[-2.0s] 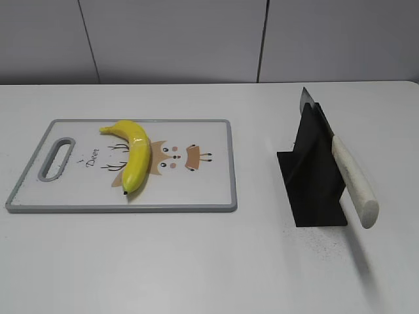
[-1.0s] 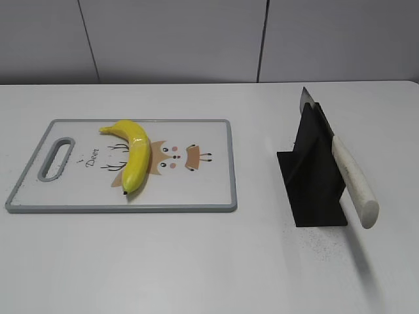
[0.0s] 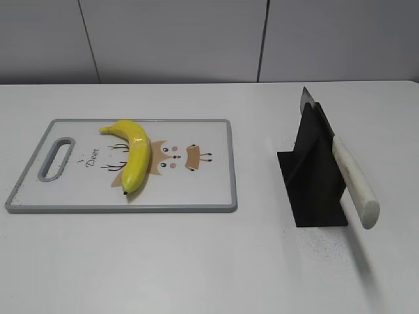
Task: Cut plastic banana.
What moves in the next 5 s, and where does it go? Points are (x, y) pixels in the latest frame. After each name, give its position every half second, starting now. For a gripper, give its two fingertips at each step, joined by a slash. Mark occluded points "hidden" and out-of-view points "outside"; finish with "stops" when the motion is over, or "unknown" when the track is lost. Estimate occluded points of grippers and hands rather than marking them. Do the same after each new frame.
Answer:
white-handled kitchen knife: (336, 152) (336, 152) (336, 152) (336, 152) (336, 152) (336, 152) (337, 152) (345, 126) (355, 92) (365, 57) (317, 49)
robot's right gripper: outside outside/(397, 130) (416, 171)/outside (360, 175)/(405, 169) (334, 191)/(374, 187) (337, 198)/(366, 197) (351, 200)/(365, 200) (364, 191)/(378, 190) (375, 147)/(390, 147) (386, 83)/(402, 82) (378, 67)/(391, 61)

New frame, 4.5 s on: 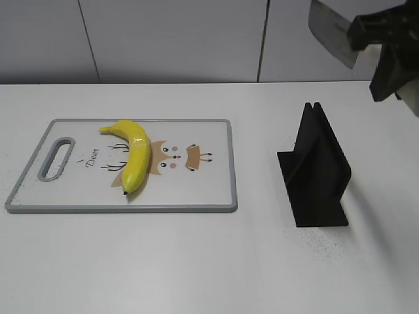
white-handled kitchen knife: (365, 56) (315, 49) (264, 42) (216, 49) (181, 73) (167, 86) (160, 91) (154, 95) (152, 91) (157, 107) (162, 124)
robot's left gripper: outside outside outside outside (6, 13)/(11, 50) (73, 46)/(66, 77) (80, 74)/(73, 102) (81, 89)/(74, 113) (80, 99)/(80, 100) (91, 116)/(91, 117) (106, 146)/(106, 147)
robot's right gripper: (386, 80)/(402, 79) (377, 69)/(389, 63) (325, 64)/(332, 56) (281, 61)/(284, 52) (252, 84)/(252, 76) (228, 98)/(227, 90) (224, 105)/(223, 98) (226, 104)/(225, 97) (223, 100)/(223, 93) (223, 111)/(223, 105) (224, 146)/(224, 140)

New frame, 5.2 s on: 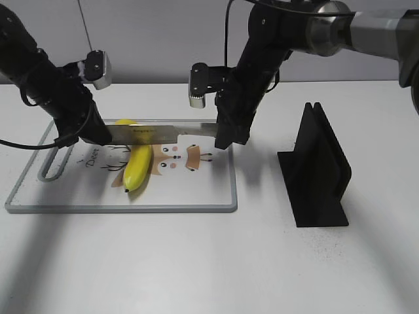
white-handled kitchen knife: (165, 133) (160, 109) (159, 100) (160, 93) (170, 49) (205, 11) (249, 0) (302, 32) (345, 85) (362, 115) (361, 112)
robot's left gripper: (106, 143)/(106, 144) (97, 119)/(97, 119) (101, 101)/(100, 108) (108, 62)/(111, 94) (31, 12)/(59, 36) outside outside outside outside stops
robot's right gripper: (225, 143)/(224, 137) (227, 118)/(227, 111) (228, 110)/(228, 104) (229, 111)/(229, 105) (241, 68)/(243, 61) (261, 22)/(269, 18) outside (344, 61)/(357, 59) (373, 144)/(387, 143) (383, 166)/(398, 166) (379, 157)/(394, 157)

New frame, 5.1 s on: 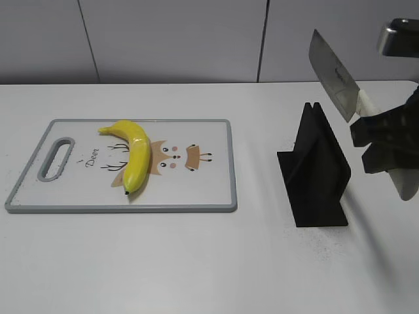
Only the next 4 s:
white-handled kitchen knife: (360, 111) (348, 130) (341, 146) (337, 152) stops
robot's right gripper: (373, 161)/(387, 161) (361, 177)/(374, 177) (354, 191)/(367, 191) (333, 188)/(383, 187) (373, 66)/outside outside outside stops

